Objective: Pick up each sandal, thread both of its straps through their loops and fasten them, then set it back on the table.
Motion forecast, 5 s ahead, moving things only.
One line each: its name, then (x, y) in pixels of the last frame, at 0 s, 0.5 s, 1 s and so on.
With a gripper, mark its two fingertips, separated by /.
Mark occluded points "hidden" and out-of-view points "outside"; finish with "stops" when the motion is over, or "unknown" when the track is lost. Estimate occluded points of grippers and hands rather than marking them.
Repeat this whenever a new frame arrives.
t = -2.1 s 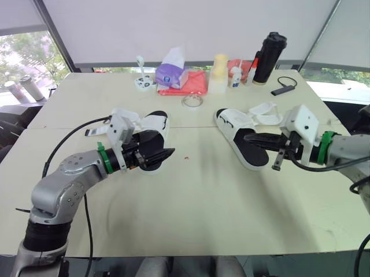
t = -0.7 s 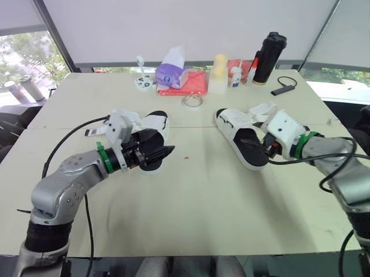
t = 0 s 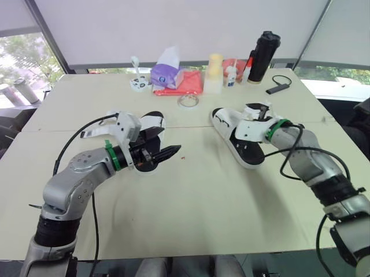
white and black strapped sandal: (238, 137) (236, 137) (235, 137) (232, 143) (227, 169) (223, 167) (220, 168) (220, 169) (221, 169) (223, 170) (226, 170)
left gripper: (165, 129)/(182, 146) (165, 129)/(182, 148) (164, 131)/(181, 148) (163, 130)/(180, 148) (163, 126)/(179, 143) (165, 126)/(181, 144) (167, 127)/(183, 145) (169, 134)/(183, 154) (175, 144)/(185, 162) (182, 154)/(189, 166) (190, 164)/(193, 170)
right gripper: (234, 123)/(238, 133) (228, 117)/(233, 127) (229, 114)/(231, 122) (219, 126)/(222, 132) (207, 161)/(210, 165) (204, 161)/(208, 165) (203, 157)/(216, 165) (222, 150)/(235, 170) (233, 146)/(244, 162) (231, 142)/(245, 143) (229, 139)/(245, 123)

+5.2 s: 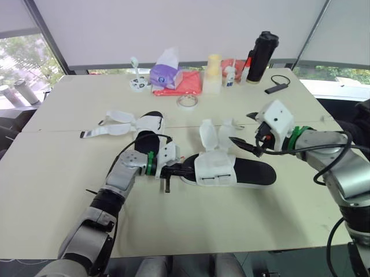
white and black strapped sandal: (227, 170) (227, 171) (228, 171) (228, 171) (228, 171) (228, 171) (229, 172) (230, 173) (232, 175) stops
left gripper: (193, 168)/(195, 172) (195, 169)/(197, 174) (197, 171)/(198, 175) (197, 171)/(199, 175) stops
right gripper: (228, 137)/(246, 115) (220, 135)/(232, 126) (211, 133)/(219, 136) (212, 114)/(220, 124) (216, 97)/(222, 107) (219, 95)/(222, 99) (214, 166)/(219, 165) (234, 212)/(229, 189) (242, 227)/(236, 196) (223, 212)/(228, 195) (208, 200)/(216, 194)

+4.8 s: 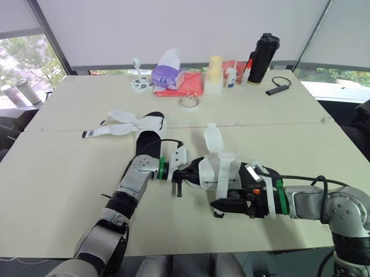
white and black strapped sandal: (232, 175) (232, 175) (232, 175) (232, 175) (232, 175) (232, 175) (233, 176) (234, 177) (235, 179) (237, 184) (239, 188)
left gripper: (199, 172)/(201, 177) (199, 172)/(201, 177) (200, 173)/(201, 178) (201, 174)/(202, 178) (201, 174)/(202, 178) (201, 174)/(202, 178) (201, 174)/(202, 178) (201, 174)/(202, 178) (202, 176)/(203, 180) (203, 180)/(203, 185) (204, 184)/(204, 189)
right gripper: (209, 204)/(219, 193) (212, 191)/(218, 189) (220, 173)/(224, 172) (220, 160)/(223, 159) (216, 160)/(220, 160) (216, 161)/(220, 161) (217, 163)/(221, 163) (220, 166)/(223, 165) (222, 168)/(225, 167) (222, 170)/(226, 169) (224, 172)/(227, 171)

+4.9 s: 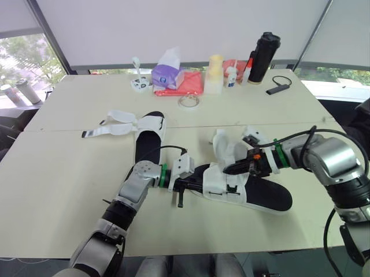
white and black strapped sandal: (239, 187) (240, 190) (240, 190) (240, 190) (240, 190) (241, 190) (242, 190) (243, 192) (239, 180) (236, 176) (234, 176)
left gripper: (203, 184)/(203, 189) (205, 184)/(205, 189) (205, 184)/(205, 189) (205, 184)/(205, 189) (205, 184)/(206, 189) (206, 184)/(207, 189) (207, 184)/(207, 190) (208, 186)/(208, 191) (208, 187)/(210, 192) (205, 180)/(206, 185) (203, 174)/(204, 178)
right gripper: (223, 171)/(226, 170) (227, 177)/(231, 175) (225, 174)/(228, 173) (224, 178)/(228, 176) (226, 186)/(231, 180) (231, 202)/(240, 180) (244, 215)/(249, 191) (231, 220)/(237, 203) (224, 209)/(234, 199) (228, 203)/(237, 193) (225, 204)/(234, 193)

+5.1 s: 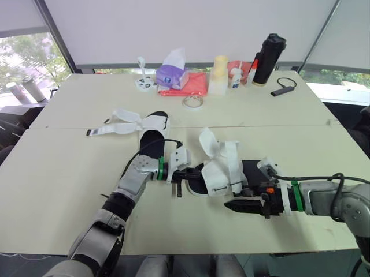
left gripper: (202, 173)/(204, 177) (202, 179)/(203, 184) (202, 183)/(203, 188) stops
right gripper: (224, 204)/(234, 193) (227, 200)/(232, 196) (229, 204)/(233, 201) (235, 215)/(238, 212) (243, 230)/(246, 226) (237, 201)/(240, 198) (220, 167)/(225, 159) (215, 158)/(226, 149) (210, 164)/(222, 154) (207, 168)/(216, 161) (209, 164)/(213, 161)

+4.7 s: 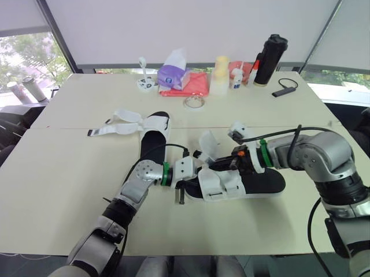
right gripper: (208, 167)/(213, 163) (209, 162)/(213, 159) (213, 160)/(216, 158) (216, 158)/(220, 157) (219, 155)/(225, 154) (219, 152)/(231, 151) (219, 149)/(238, 148) (216, 140)/(233, 138) (212, 132)/(227, 128) (201, 158)/(216, 149) (190, 157)/(195, 155)

